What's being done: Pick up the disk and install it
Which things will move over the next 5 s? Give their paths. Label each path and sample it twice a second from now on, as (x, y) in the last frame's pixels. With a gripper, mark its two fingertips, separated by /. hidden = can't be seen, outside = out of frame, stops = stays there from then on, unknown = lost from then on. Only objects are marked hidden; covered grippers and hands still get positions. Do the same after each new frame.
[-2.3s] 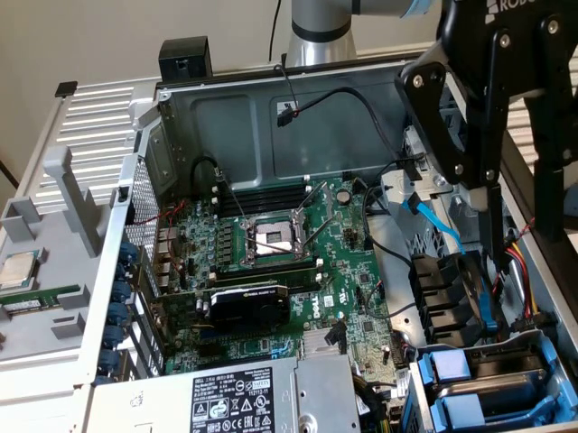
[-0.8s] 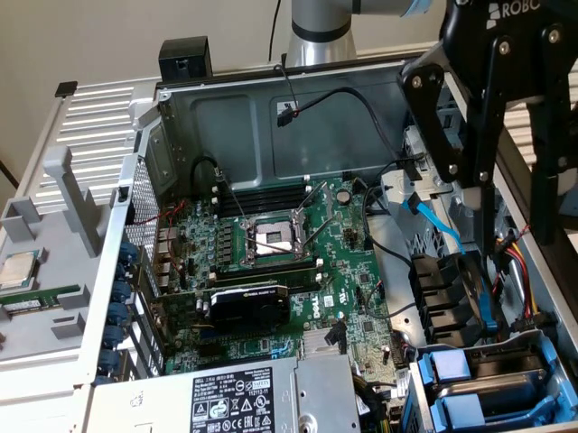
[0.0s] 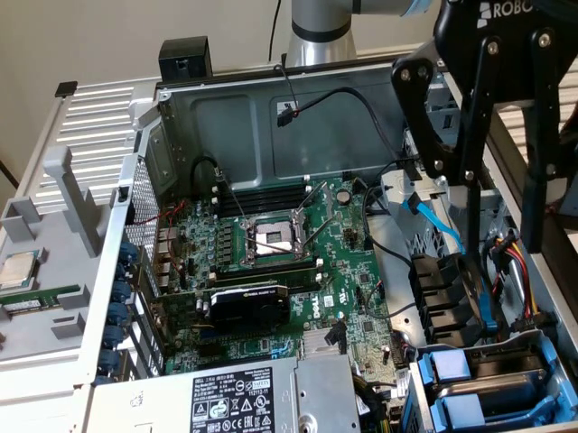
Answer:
black two-finger gripper: (471, 253)/(531, 251) (467, 253)/(528, 254) (467, 253)/(528, 255) (469, 254)/(531, 255) (471, 254)/(534, 256) (472, 255)/(536, 257) (472, 256)/(536, 259) (473, 255)/(536, 260) (475, 254)/(538, 261) stops

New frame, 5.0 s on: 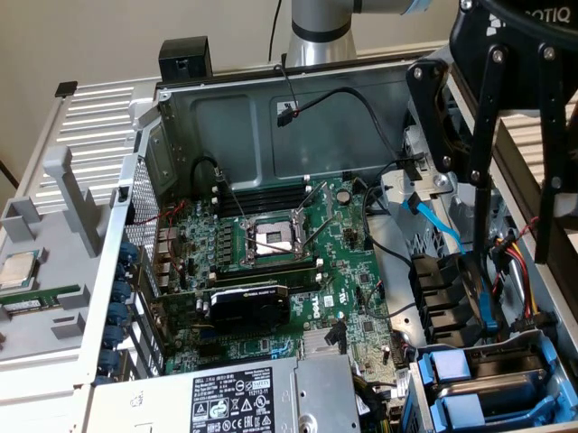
black two-finger gripper: (478, 252)/(541, 262) (475, 244)/(535, 255) (471, 237)/(529, 249) (466, 230)/(523, 244) (466, 224)/(523, 238) (466, 218)/(523, 233) (466, 213)/(523, 228) (466, 207)/(523, 223) (469, 214)/(527, 232) (473, 225)/(531, 244) (473, 241)/(531, 262)

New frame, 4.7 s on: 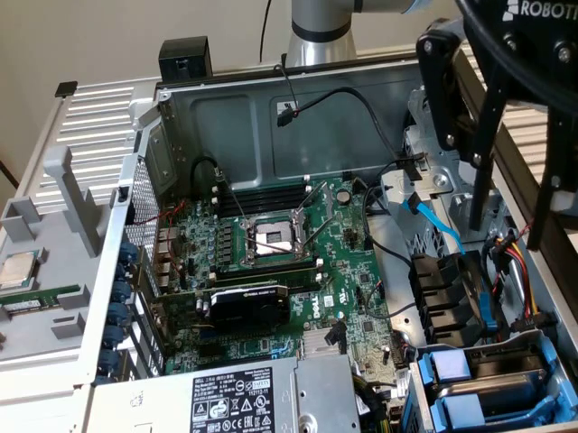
black two-finger gripper: (474, 229)/(533, 249) (472, 247)/(530, 268) (470, 262)/(527, 283) (478, 259)/(535, 282) (483, 258)/(541, 281) (485, 258)/(542, 282) (486, 258)/(544, 283) (489, 258)/(546, 284) (493, 260)/(551, 285) (496, 264)/(553, 290) (499, 267)/(556, 294)

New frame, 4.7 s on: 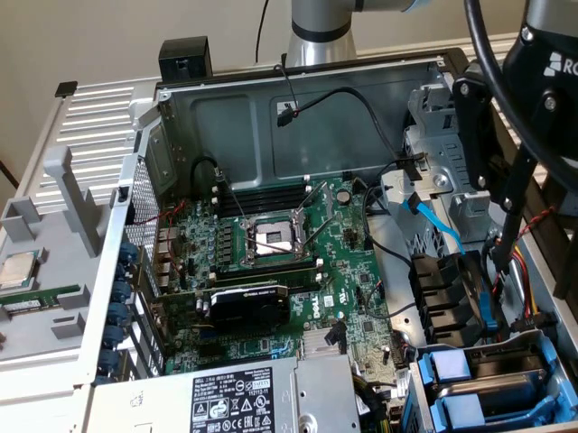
black two-finger gripper: (498, 266)/(555, 292) (499, 268)/(556, 295) (500, 269)/(557, 297) (500, 269)/(556, 298) (499, 272)/(554, 303) (498, 279)/(552, 311) (497, 281)/(550, 315) (495, 281)/(547, 316) (494, 283)/(546, 319) (494, 286)/(545, 323) (494, 289)/(545, 327)

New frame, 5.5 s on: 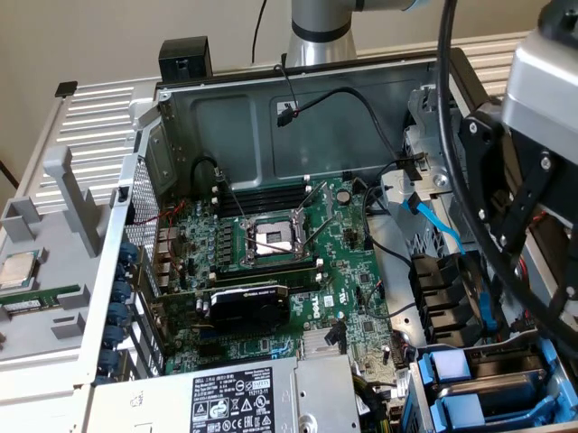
black two-finger gripper: (493, 291)/(544, 330) (493, 294)/(542, 332) (492, 295)/(538, 334) (492, 296)/(535, 337) (491, 299)/(533, 340) (492, 299)/(532, 342) (493, 300)/(531, 345) (494, 302)/(532, 348) stops

